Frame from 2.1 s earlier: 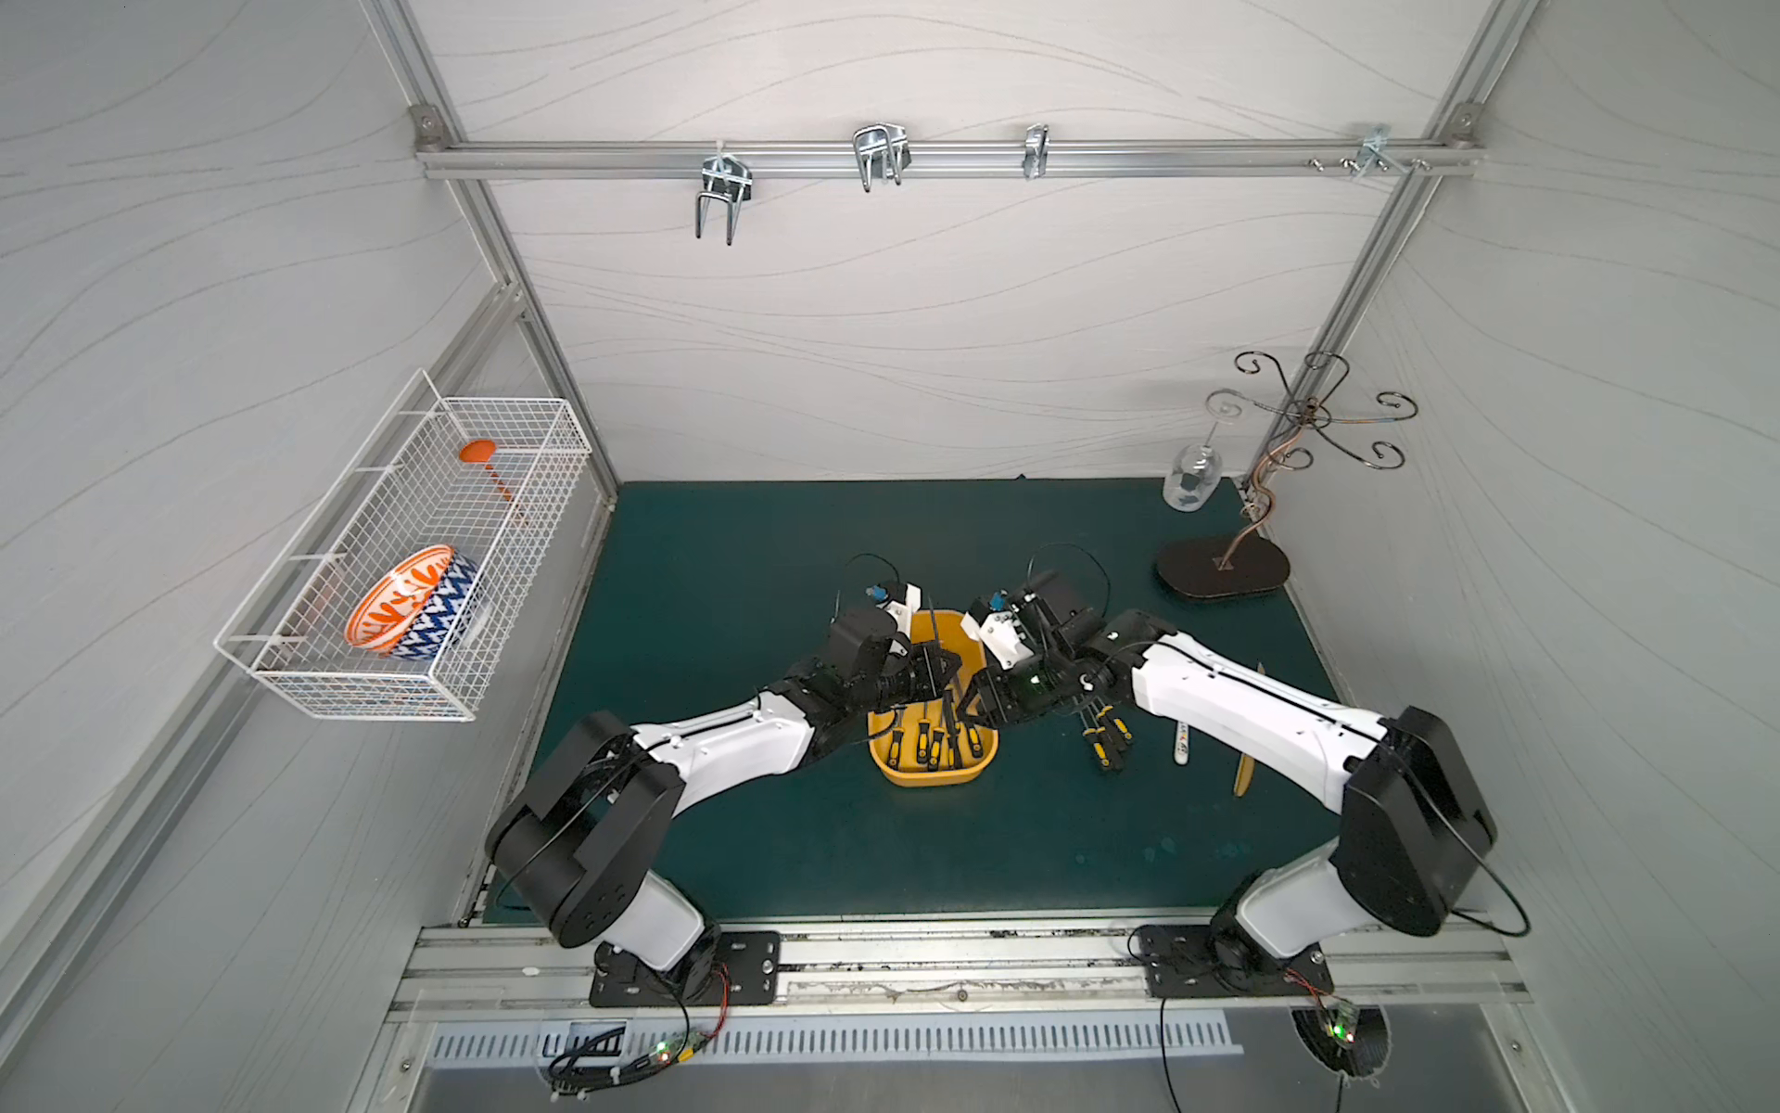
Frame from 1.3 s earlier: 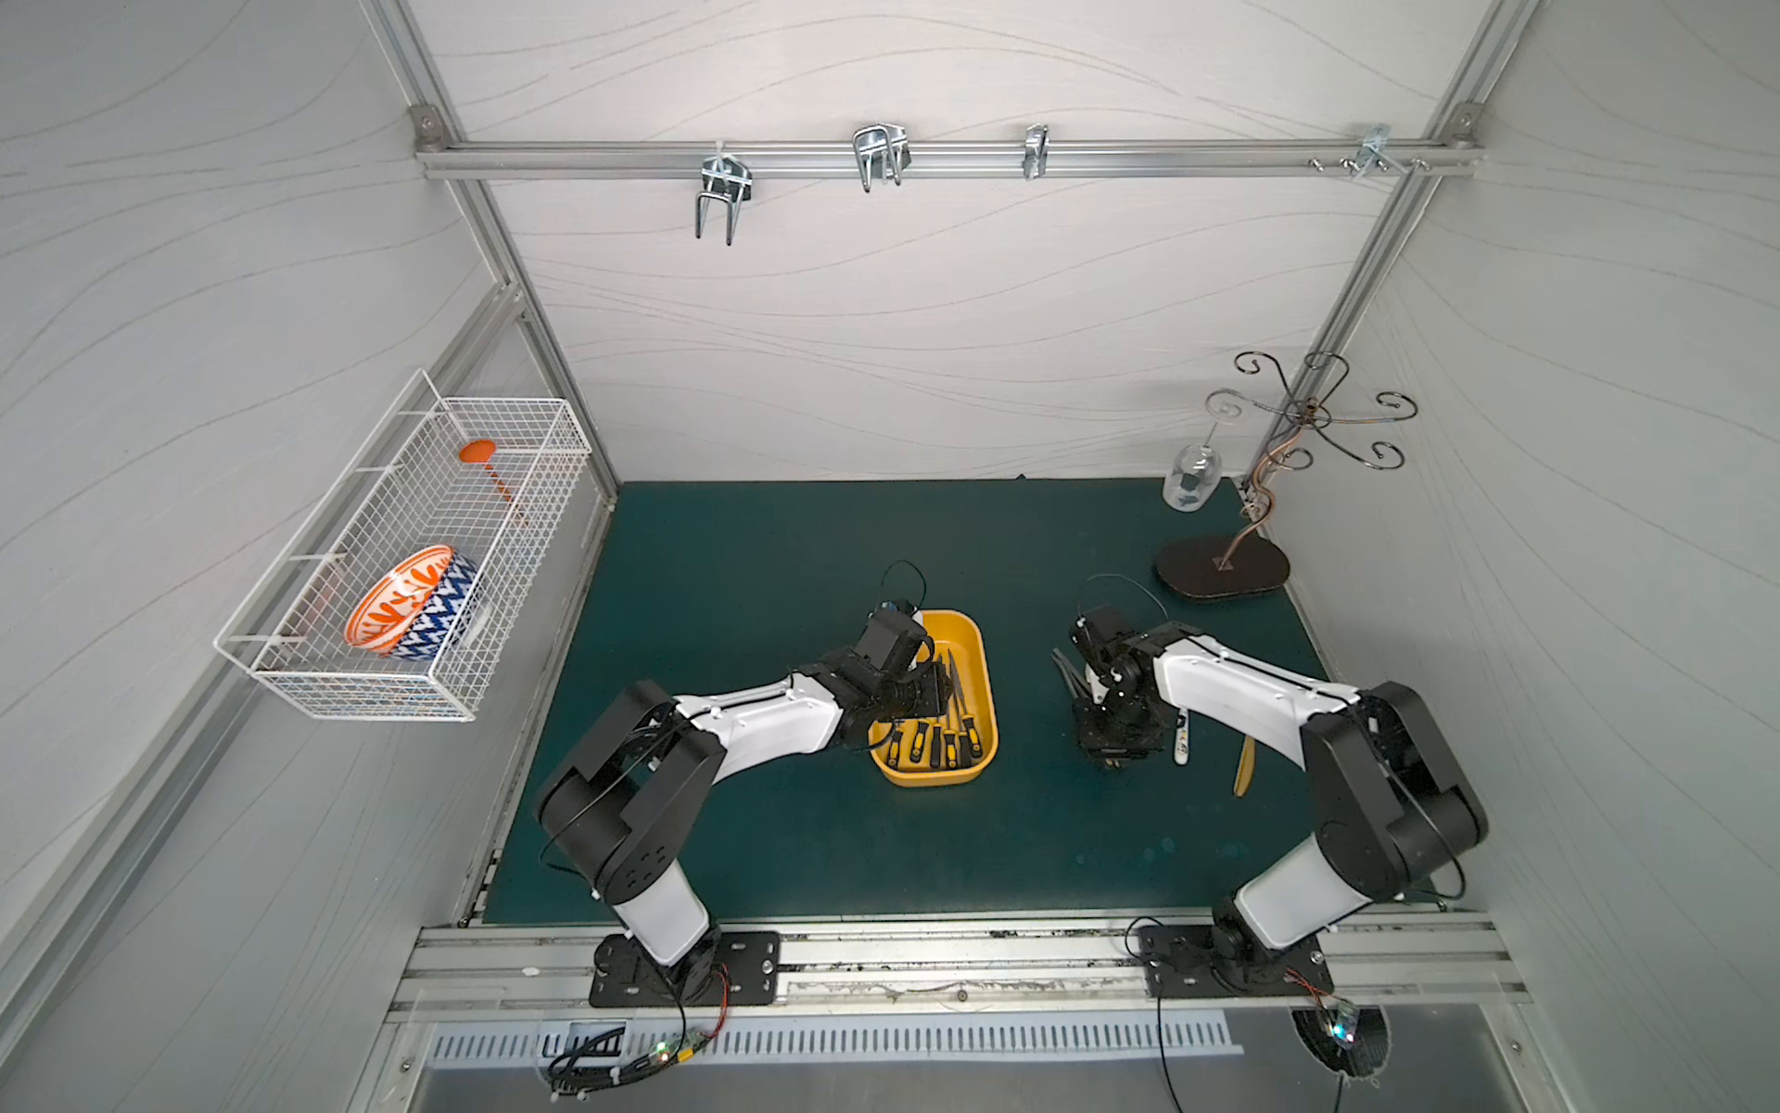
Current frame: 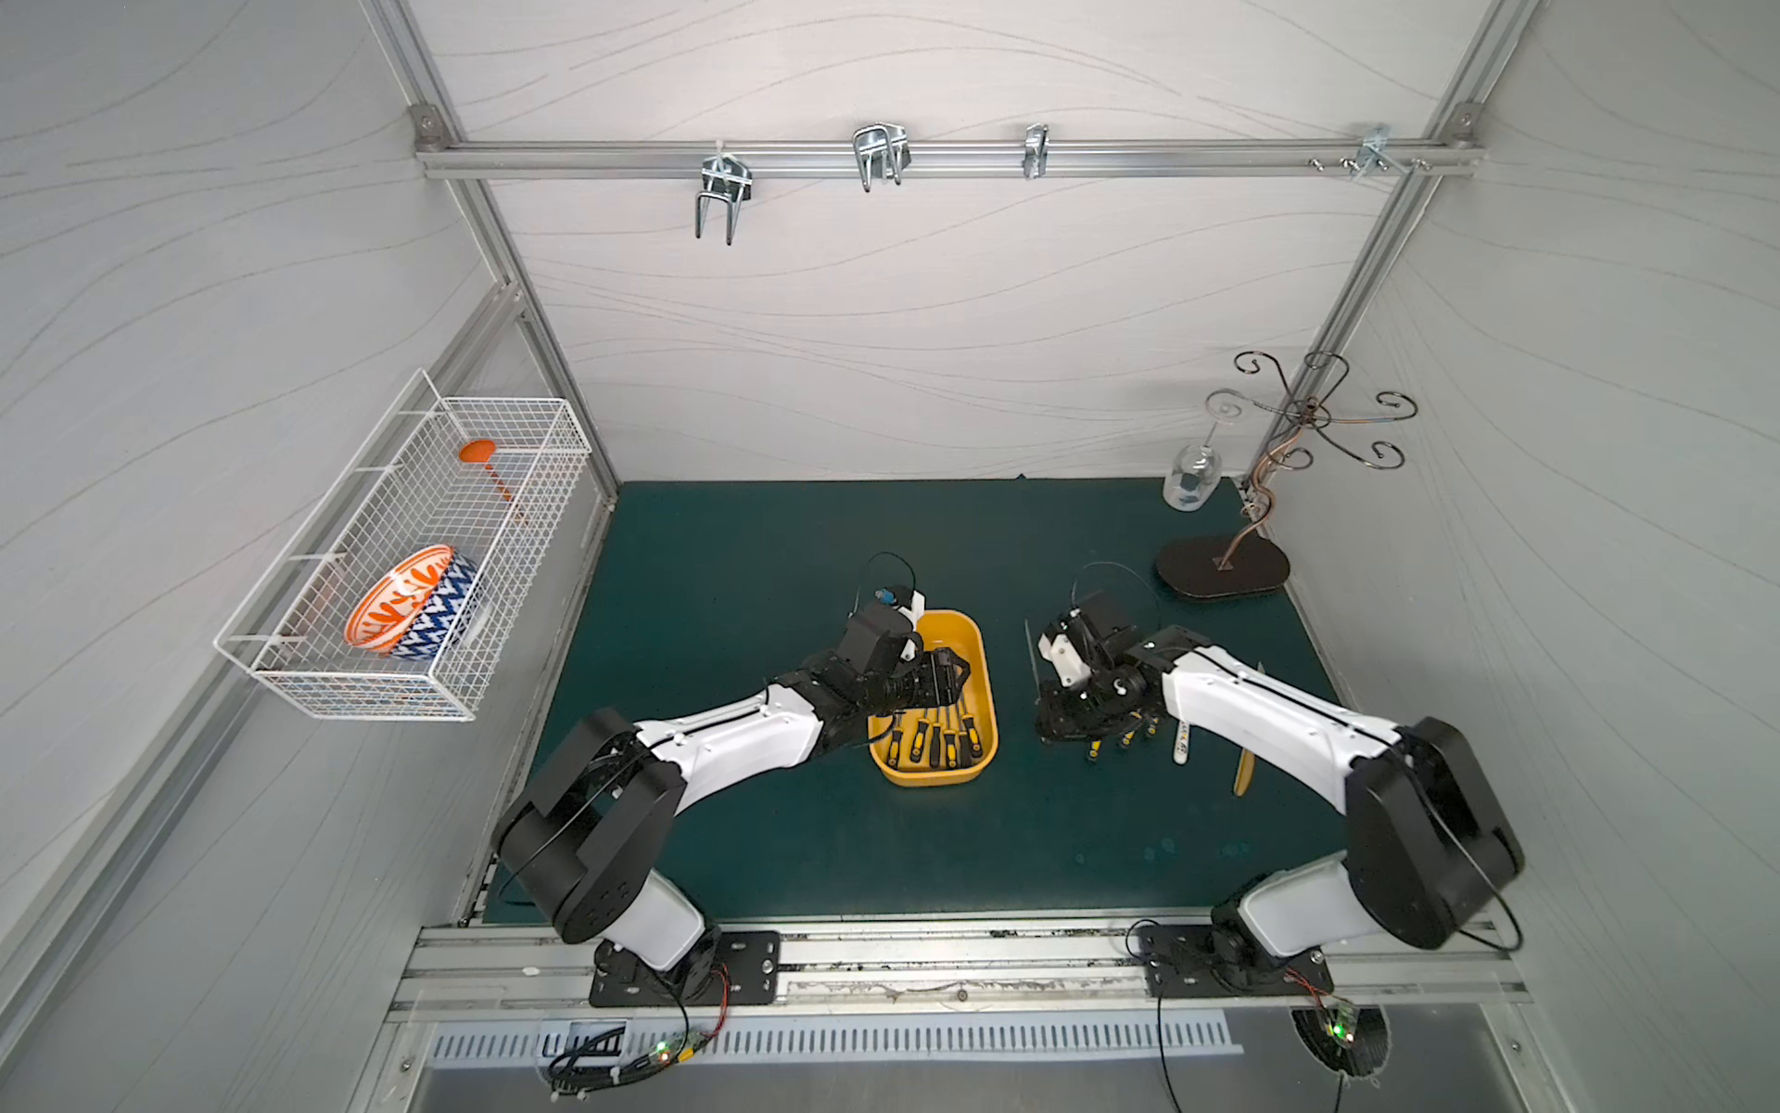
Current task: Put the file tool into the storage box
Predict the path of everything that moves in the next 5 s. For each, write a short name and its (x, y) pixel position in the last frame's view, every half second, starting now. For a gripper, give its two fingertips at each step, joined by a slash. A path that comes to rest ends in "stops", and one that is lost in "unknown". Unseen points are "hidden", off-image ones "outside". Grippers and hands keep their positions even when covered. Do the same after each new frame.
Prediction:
file with black-yellow handle: (1040, 684) (968, 682) (955, 695) (949, 714) stops
file with black-yellow handle: (1107, 712) (1107, 712) (1107, 712) (1107, 712) (1107, 712) (1097, 710) (1033, 681) (977, 658) (937, 685) (902, 717) (898, 723)
left gripper: (968, 662)/(957, 696) (976, 654)/(968, 684) (958, 662)/(952, 679) (926, 699)/(917, 723) (926, 691)/(918, 718) (934, 677)/(928, 707) (953, 666)/(944, 699) (970, 652)/(959, 685) (945, 677)/(934, 702) (913, 709)/(902, 727) (918, 703)/(905, 729)
right gripper: (1037, 721)/(1049, 735) (976, 712)/(985, 726) (971, 704)/(985, 726) (991, 694)/(1005, 718) (1073, 716)/(1098, 731) (1084, 741)/(1102, 750) (1033, 720)/(1044, 733) (985, 705)/(994, 719) (1002, 701)/(1013, 717) (1034, 696)/(1050, 715) (1086, 717)/(1109, 731)

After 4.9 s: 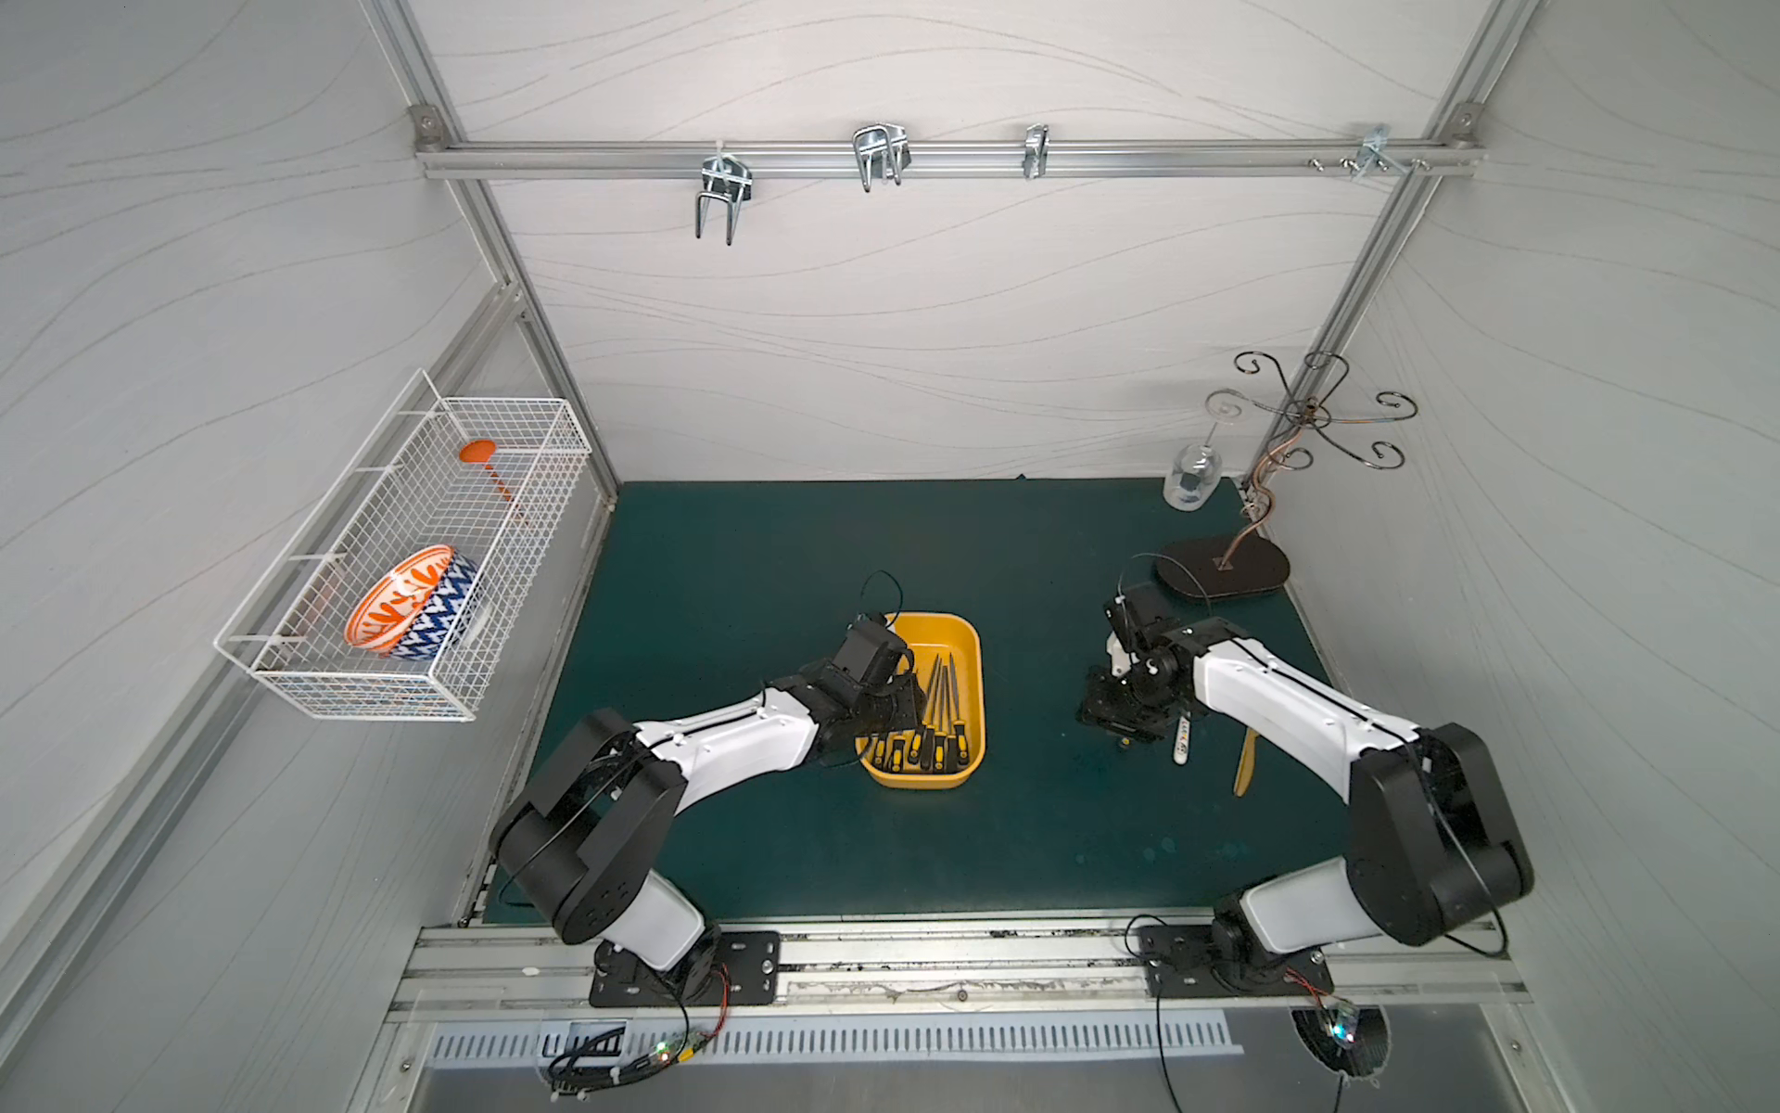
file with black-yellow handle: (1135, 707) (1135, 707) (1126, 704) (1004, 665) (957, 679) (954, 676) (921, 718) stops
file with black-yellow handle: hidden hidden hidden (1154, 698) (1154, 698) (1154, 698) (1154, 698) hidden (1153, 698) (1119, 697) (982, 693)
left gripper: (918, 704)/(904, 729) (921, 698)/(909, 726) (929, 684)/(921, 715) (954, 659)/(946, 693) (965, 654)/(957, 684) (957, 654)/(951, 671) (929, 698)/(921, 723) (929, 698)/(921, 723) (930, 695)/(921, 723) (937, 685)/(929, 716) (965, 659)/(954, 693)
right gripper: (1082, 715)/(1104, 729) (1115, 729)/(1140, 743) (1110, 732)/(1126, 743) (1010, 710)/(1021, 723) (971, 721)/(979, 735) (962, 721)/(973, 737) (1007, 693)/(1021, 718) (1100, 708)/(1121, 725) (1129, 715)/(1152, 728) (1103, 717)/(1119, 729) (985, 726)/(996, 740)

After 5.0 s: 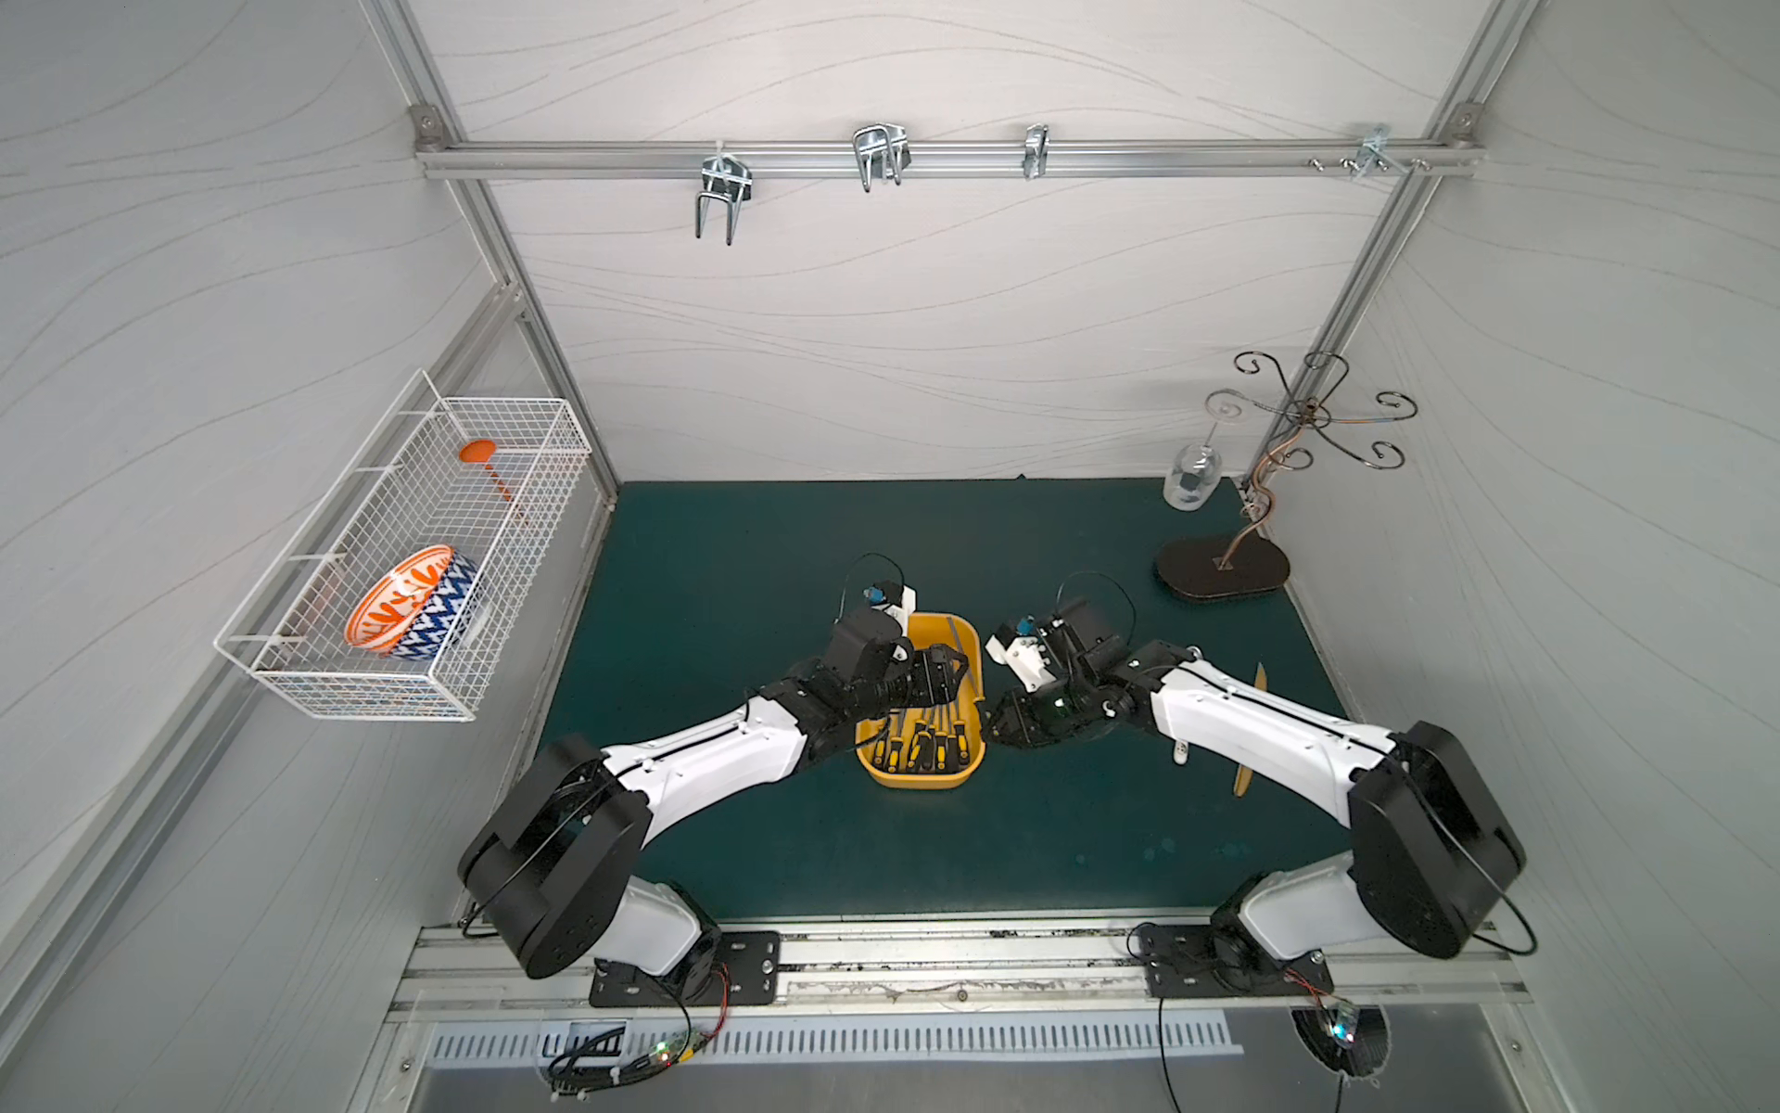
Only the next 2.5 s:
file with black-yellow handle: (982, 693) (957, 679) (918, 721) stops
left gripper: (965, 659)/(954, 693) (962, 657)/(954, 676) (926, 690)/(918, 718) (954, 673)/(948, 707) (676, 654)/(698, 668) (656, 668)/(681, 676)
right gripper: (985, 726)/(996, 740) (962, 729)/(973, 743) (971, 718)/(985, 740) (1049, 662)/(1060, 690) (1157, 659)/(1179, 671) (1138, 657)/(1160, 668)

